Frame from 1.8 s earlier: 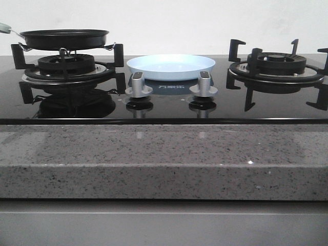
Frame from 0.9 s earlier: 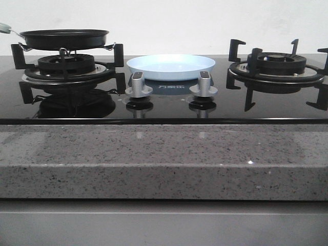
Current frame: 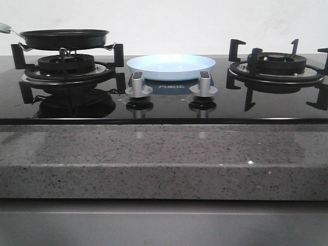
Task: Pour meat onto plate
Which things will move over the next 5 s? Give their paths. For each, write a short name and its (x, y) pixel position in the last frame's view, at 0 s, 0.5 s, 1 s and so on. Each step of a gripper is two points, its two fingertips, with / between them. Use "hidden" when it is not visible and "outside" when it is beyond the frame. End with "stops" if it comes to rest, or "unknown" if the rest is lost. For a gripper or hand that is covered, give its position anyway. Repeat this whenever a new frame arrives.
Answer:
light blue plate: (171, 67) (171, 67) (171, 67) (171, 67) (171, 67) (171, 67) (171, 67) (171, 67) (171, 67) (167, 72) (170, 39)
robot's right gripper: outside outside outside outside outside outside outside/(258, 3) (205, 31)/(222, 31) (202, 62)/(217, 61) (200, 63)/(203, 64) (202, 44)/(203, 44)

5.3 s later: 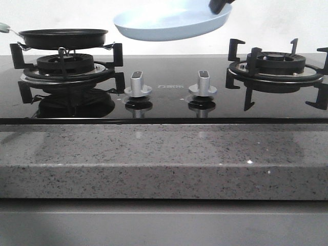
light blue plate: (172, 20) (176, 48) (169, 68) stops
black frying pan: (64, 39) (64, 39) (64, 39) (64, 39) (64, 39) (64, 39) (64, 39) (66, 37) (81, 16) (107, 3) (127, 6)
brown meat slices: hidden hidden hidden hidden hidden hidden hidden hidden hidden (129, 5) (136, 20)
robot's right gripper: (213, 4)/(214, 4) (217, 37)/(218, 37) (213, 44)/(215, 44) stops

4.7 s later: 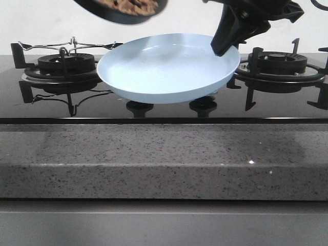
black frying pan: (120, 4) (132, 8) (145, 12) (137, 12) (95, 4) (77, 11) (75, 26) (73, 39) stops
brown meat slices: (129, 5) (142, 32) (155, 59) (163, 76) stops

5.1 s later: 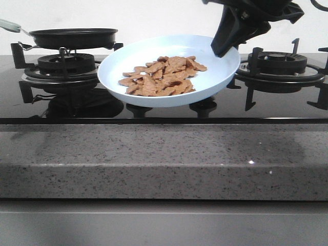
light blue plate: (169, 71) (169, 71) (188, 53) (207, 34) (200, 18) (180, 46) (172, 73) stops
brown meat slices: (163, 76) (163, 76) (181, 57) (199, 38) (194, 18) (177, 46) (170, 73) stops
robot's right gripper: (213, 44)/(215, 45) (213, 44)/(215, 45) (213, 44)/(215, 45) (233, 36)/(234, 36) outside (204, 45)/(205, 45) (202, 57)/(213, 60) outside/(227, 3) outside outside outside

